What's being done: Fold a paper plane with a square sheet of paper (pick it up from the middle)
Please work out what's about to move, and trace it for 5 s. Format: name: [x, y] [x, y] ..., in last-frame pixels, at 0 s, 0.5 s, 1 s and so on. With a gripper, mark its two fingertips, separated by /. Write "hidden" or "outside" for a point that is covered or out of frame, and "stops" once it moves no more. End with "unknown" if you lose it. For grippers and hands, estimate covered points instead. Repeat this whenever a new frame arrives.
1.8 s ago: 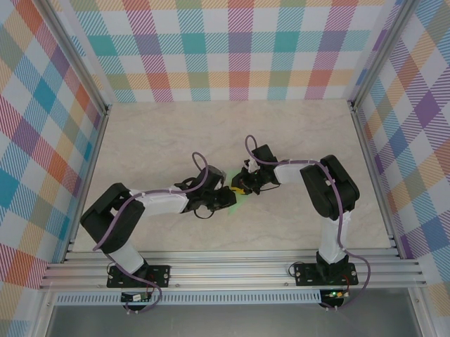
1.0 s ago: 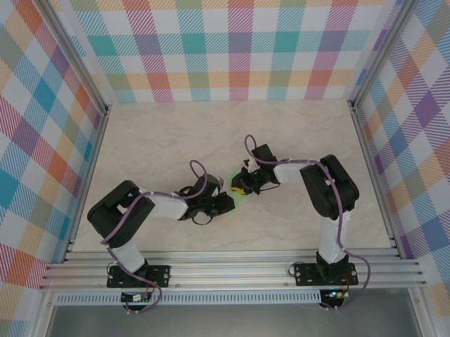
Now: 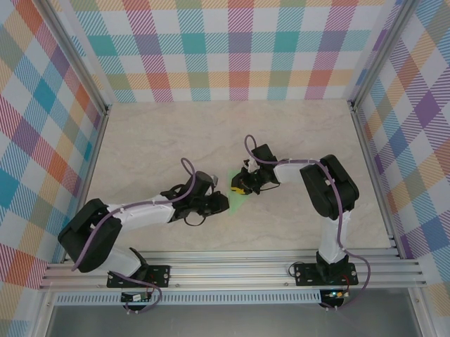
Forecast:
robot's left gripper: [226, 206]/[228, 206] [231, 201]/[233, 201] [225, 203]/[226, 203] [224, 205]/[224, 205] [224, 205]/[225, 205] [222, 206]/[224, 205] [228, 195]/[230, 194] [229, 200]/[229, 200] stops
robot's right gripper: [231, 189]/[233, 190] [231, 189]/[233, 190] [231, 188]/[234, 190] [231, 186]/[231, 186] [233, 191]/[233, 191] [233, 192]/[233, 192] [233, 191]/[233, 191] [232, 191]/[233, 191] [230, 178]/[230, 178] [229, 188]/[229, 188] [235, 186]/[235, 186]

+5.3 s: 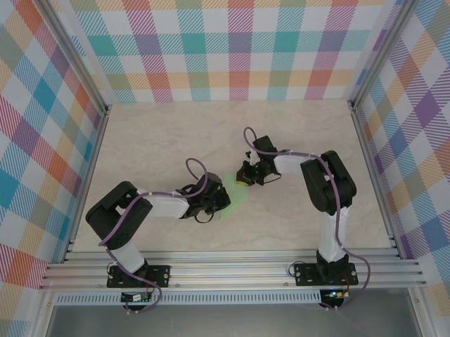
robot's left gripper: [227, 202]/[227, 202] [227, 202]/[227, 202] [227, 202]/[227, 202] [227, 202]/[227, 202] [227, 202]/[227, 202] [227, 202]/[227, 202] [227, 202]/[227, 202] [222, 206]/[224, 206] [227, 206]/[228, 205] [219, 216]/[220, 215] [216, 213]/[219, 212]
robot's right gripper: [238, 181]/[238, 181] [241, 172]/[241, 172] [241, 165]/[241, 165] [239, 181]/[239, 181] [247, 169]/[247, 169] [238, 170]/[238, 170] [232, 188]/[232, 188] stops

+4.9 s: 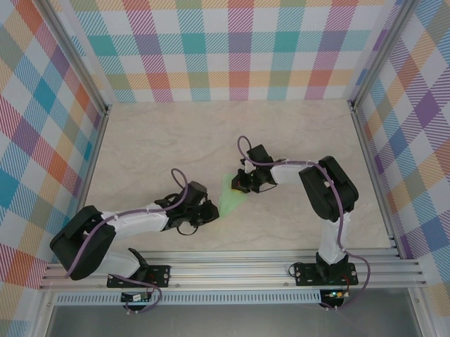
light green paper sheet: [233, 192] [233, 192] [233, 192] [233, 192] [233, 192] [233, 192] [236, 199] stops
robot's left gripper: [215, 216]/[217, 215] [224, 211]/[226, 210] [215, 220]/[217, 219] [226, 208]/[228, 207] [221, 218]/[223, 217] [210, 211]/[214, 209] [215, 206]/[222, 203] [222, 203]/[231, 200] [225, 202]/[233, 200] [224, 205]/[231, 203] [224, 205]/[229, 204]
robot's right gripper: [232, 189]/[232, 189] [232, 189]/[232, 189] [232, 189]/[232, 189] [232, 189]/[232, 189] [232, 189]/[232, 189] [232, 190]/[232, 190] [233, 197]/[236, 197] [244, 192]/[251, 194] [247, 201]/[254, 204] [245, 201]/[252, 204] [244, 202]/[251, 205]

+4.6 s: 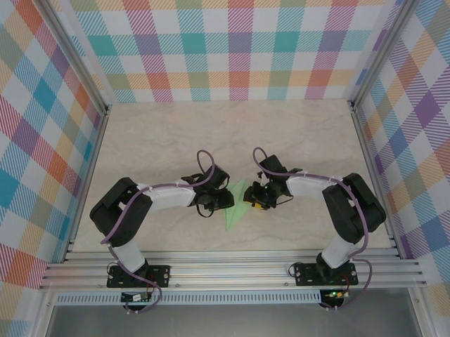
light green paper sheet: [237, 201] [237, 201] [236, 201] [235, 201] [235, 201] [235, 201] [234, 201] [234, 201] [235, 198] [248, 190] [251, 188]
robot's left gripper: [224, 205]/[231, 203] [224, 205]/[229, 204] [224, 205]/[228, 204] [223, 205]/[227, 203] [223, 204]/[227, 203] [222, 204]/[226, 203] [222, 204]/[225, 202] [222, 204]/[225, 203] [217, 202]/[221, 199] [208, 198]/[213, 196] [207, 203]/[213, 200]
robot's right gripper: [245, 201]/[252, 205] [244, 202]/[251, 205] [239, 199]/[247, 203] [235, 197]/[243, 203] [235, 199]/[242, 205] [233, 195]/[239, 199] [232, 195]/[238, 199] [232, 195]/[236, 199] [232, 192]/[233, 192] [247, 181]/[247, 181] [252, 180]/[252, 180]

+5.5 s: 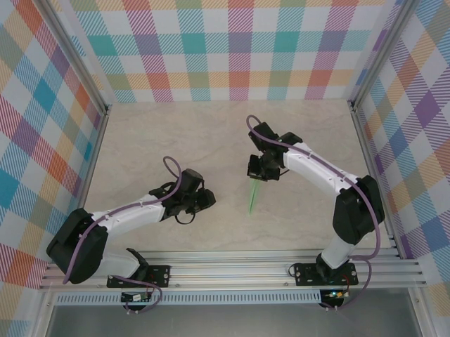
light green paper sheet: [254, 185] [268, 189] [260, 198] [243, 204] [243, 204] [243, 204] [243, 204] [243, 204] [246, 205] stops
robot's left gripper: [207, 202]/[212, 199] [200, 201]/[206, 198] [189, 201]/[196, 197] [183, 202]/[192, 197] [193, 205]/[203, 200] [205, 203]/[214, 197] [209, 202]/[218, 195] [217, 196]/[225, 190] [218, 195]/[227, 189] [223, 199]/[233, 192] [231, 199]/[240, 193]
robot's right gripper: [255, 177]/[255, 177] [270, 179]/[270, 179] [260, 190]/[261, 189] [226, 195]/[248, 193] [255, 191]/[272, 196] [253, 205]/[257, 207] [247, 206]/[250, 207] [244, 208]/[247, 209] [248, 209]/[251, 210] [252, 211]/[255, 212] [252, 211]/[255, 212]

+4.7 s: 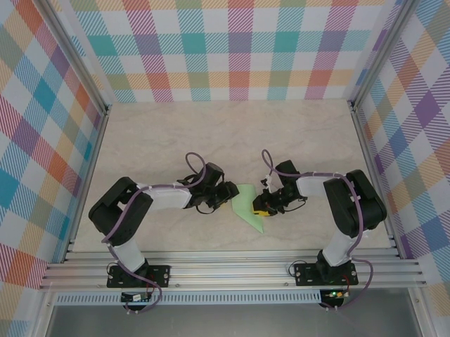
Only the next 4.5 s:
light green paper sheet: [247, 206] [247, 206] [248, 202] [249, 199] [247, 196] [245, 192] [245, 192] [244, 191] [243, 192] [240, 192]
robot's left gripper: [227, 200]/[237, 194] [234, 198]/[241, 194] [235, 196]/[237, 194] [233, 192]/[237, 189] [231, 189]/[231, 189] [228, 185]/[228, 185] [229, 184]/[229, 184] [228, 183]/[228, 183] [228, 183]/[228, 183] [220, 185]/[227, 179]
robot's right gripper: [252, 211]/[255, 212] [252, 211]/[255, 212] [251, 210]/[255, 212] [247, 198]/[251, 200] [250, 192]/[256, 194] [245, 209]/[254, 205] [242, 210]/[250, 201] [243, 206]/[249, 200] [245, 206]/[249, 201] [243, 204]/[243, 204]

